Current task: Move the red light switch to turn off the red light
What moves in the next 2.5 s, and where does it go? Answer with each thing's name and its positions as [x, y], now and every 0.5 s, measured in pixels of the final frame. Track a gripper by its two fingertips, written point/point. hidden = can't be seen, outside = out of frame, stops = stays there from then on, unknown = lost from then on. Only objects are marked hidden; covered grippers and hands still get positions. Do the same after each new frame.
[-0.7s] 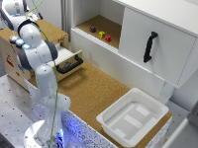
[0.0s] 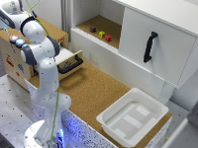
gripper: [19, 26]/[8, 29] [15, 27]/[7, 29] [11, 29]/[10, 29] [12, 29]/[12, 29] [14, 31]/[14, 31] [13, 31]/[13, 31]

